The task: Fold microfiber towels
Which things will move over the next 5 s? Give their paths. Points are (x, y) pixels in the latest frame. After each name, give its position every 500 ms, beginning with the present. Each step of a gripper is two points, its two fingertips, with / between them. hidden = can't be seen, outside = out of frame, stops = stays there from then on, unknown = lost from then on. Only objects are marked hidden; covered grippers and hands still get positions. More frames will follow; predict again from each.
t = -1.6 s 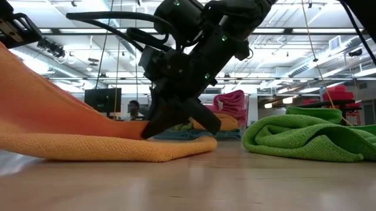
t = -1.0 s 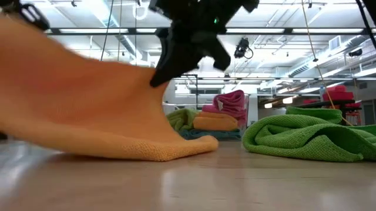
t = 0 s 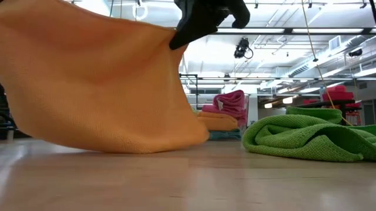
orange microfiber towel: (97, 82) (99, 91) (102, 99) (113, 128) (120, 145) (120, 146) (120, 146) (120, 146) (120, 146) (120, 146) (108, 148)
robot's left gripper: outside (54, 29)/(53, 29) (47, 47)/(45, 47) (12, 88)/(3, 88) outside outside outside outside (13, 133)/outside (26, 135)/outside outside
robot's right gripper: (171, 47)/(171, 47) (179, 52)/(179, 52) (183, 65)/(183, 65) (220, 105)/(214, 104) (242, 96)/(223, 98) (181, 81)/(175, 83) (180, 90)/(176, 91) (175, 87)/(171, 88) (170, 82)/(167, 83) (170, 81)/(167, 83) (177, 93)/(173, 94)

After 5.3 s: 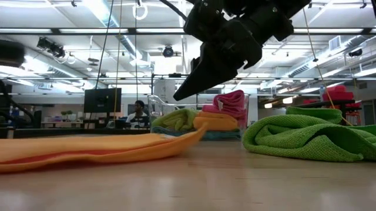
orange microfiber towel: (94, 150) (83, 151) (72, 151) (67, 147) (65, 143) (67, 145) (69, 149) (69, 149) (69, 149) (69, 149) (63, 140)
robot's left gripper: outside outside outside (9, 101)/(6, 101) (47, 132)/(42, 132) (63, 132)/(55, 133) (83, 111)/(49, 117) outside outside outside outside
robot's right gripper: (178, 96)/(175, 98) (178, 94)/(176, 97) (170, 81)/(170, 85) (171, 79)/(171, 84) (172, 79)/(171, 83) (170, 77)/(169, 81) stops

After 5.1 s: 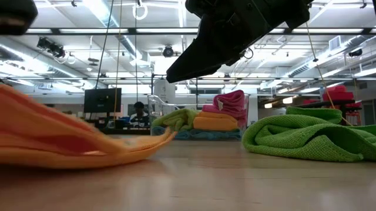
orange microfiber towel: (62, 137) (50, 144) (56, 134) (64, 128) (75, 138) (85, 148) (85, 148) (85, 148) (84, 148) (83, 148) (86, 145)
robot's left gripper: outside outside (28, 63)/(22, 61) (90, 108)/(85, 107) (103, 132)/(86, 133) (87, 100)/(17, 100) (58, 91)/outside (50, 121)/outside (29, 137)/outside (43, 148)/outside (31, 151)/(27, 153)
robot's right gripper: (168, 75)/(168, 80) (168, 74)/(168, 79) (168, 72)/(168, 78) (172, 75)/(171, 80) (174, 76)/(171, 80) (174, 75)/(171, 76) (169, 52)/(168, 55) (128, 36)/(131, 42) (133, 58)/(138, 61) (117, 37)/(124, 48) (100, 8)/(111, 27)

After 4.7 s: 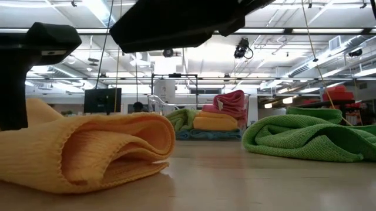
orange microfiber towel: (82, 148) (89, 142) (93, 140) (87, 146) (87, 147) (87, 147) (87, 147) (87, 147) (91, 145) (185, 121) (191, 117)
robot's left gripper: (39, 151)/outside (44, 136)/(37, 139) (66, 141)/(60, 144) (29, 147)/outside (59, 120)/outside (71, 118)/(16, 127) (24, 101)/outside (22, 126)/outside (13, 75)/outside (67, 54)/(53, 55) (172, 96)/(171, 99)
robot's right gripper: (116, 38)/(124, 48) (101, 8)/(111, 26) (120, 21)/(128, 32) (133, 16)/(140, 29) (154, 65)/(151, 69) (189, 101)/(162, 70) (142, 122)/(115, 80) (143, 178)/(113, 137) (144, 168)/(141, 165) (259, 109)/(256, 109) (256, 92)/(255, 93)

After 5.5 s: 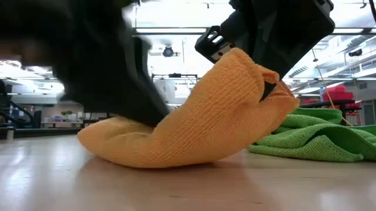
orange microfiber towel: (195, 120) (199, 113) (178, 105) (142, 115) (135, 122) (133, 125) (127, 122) (122, 119) (125, 120) (130, 125) (132, 124)
robot's left gripper: (170, 130)/(168, 133) (143, 137)/(143, 138) (143, 137)/(143, 138) (138, 138)/(138, 139) (134, 106)/(133, 108) (78, 87)/(73, 90) (68, 92)/(67, 92) (75, 134)/(70, 139) (118, 147)/(117, 148) (104, 133)/(104, 134) (89, 64)/(87, 65)
robot's right gripper: (253, 95)/(252, 95) (256, 86)/(254, 87) (196, 72)/(192, 74) (144, 79)/(142, 80) (152, 107)/(143, 107) (148, 104)/(138, 105) (132, 99)/(127, 99) (126, 91)/(121, 91) (121, 86)/(119, 88) (136, 109)/(134, 109) (135, 105)/(134, 105)

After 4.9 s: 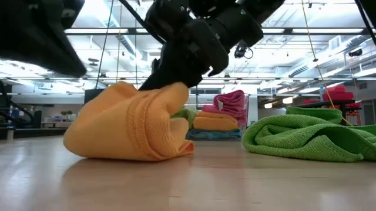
orange microfiber towel: (130, 124) (140, 125) (145, 127) (147, 129) (147, 131) (153, 135) (152, 135) (151, 134) (156, 136) (157, 134) (160, 135)
robot's left gripper: (85, 74)/(81, 76) (124, 81)/(122, 82) (148, 116)/(147, 117) (151, 123)/(151, 123) (151, 122)/(150, 125) (152, 119)/(151, 122) (153, 117)/(151, 124) (153, 110)/(148, 123) (139, 94)/(127, 100) (127, 132)/(117, 143) (129, 120)/(112, 133)
robot's right gripper: (134, 104)/(133, 105) (149, 113)/(147, 112) (157, 116)/(156, 116) (160, 86)/(157, 90) (157, 113)/(158, 114) (175, 136)/(175, 133) (177, 99)/(175, 103) (149, 86)/(151, 92) (161, 145)/(165, 140) (163, 119)/(166, 119) (174, 135)/(178, 133)

